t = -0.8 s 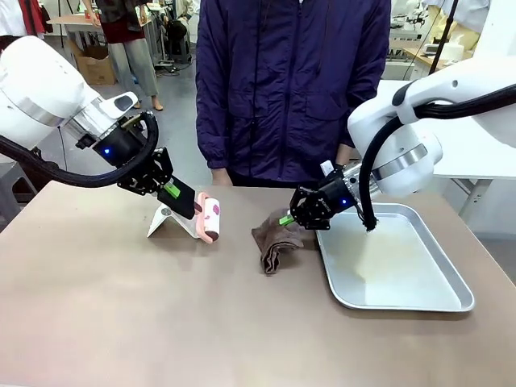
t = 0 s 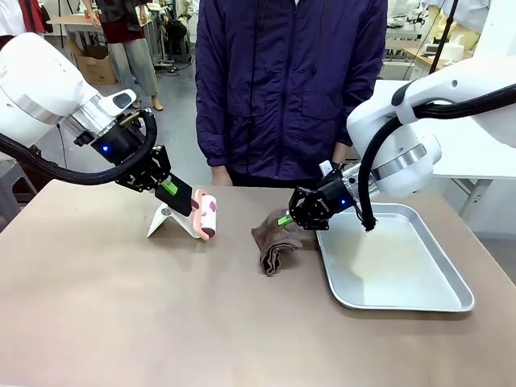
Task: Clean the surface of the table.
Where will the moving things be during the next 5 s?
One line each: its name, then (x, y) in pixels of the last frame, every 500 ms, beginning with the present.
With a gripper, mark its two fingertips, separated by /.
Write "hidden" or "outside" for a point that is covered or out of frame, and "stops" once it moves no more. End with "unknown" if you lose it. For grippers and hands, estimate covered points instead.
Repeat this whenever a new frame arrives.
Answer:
pink lint roller with black handle: (190, 206) (179, 198) (182, 200) stops
brown cloth: (278, 238) (278, 238) (278, 238) (278, 238) (284, 240) (293, 242) (297, 244) stops
robot's left gripper: (176, 193)/(169, 197) (167, 181)/(160, 185) (172, 184)/(165, 187) (178, 178)/(159, 188) (172, 179)/(150, 190) (162, 166)/(131, 183) (143, 163)/(112, 184) (87, 185)/(63, 212) (10, 195)/(10, 234) outside/(10, 203) outside/(11, 205)
robot's right gripper: (281, 227)/(280, 225) (281, 228)/(280, 225) (281, 228)/(280, 225) (285, 230)/(278, 222) (288, 235)/(276, 219) (299, 234)/(279, 211) (334, 221)/(303, 211) (349, 201)/(318, 182) (417, 213)/(407, 176) (451, 204)/(457, 163) (447, 205)/(452, 164)

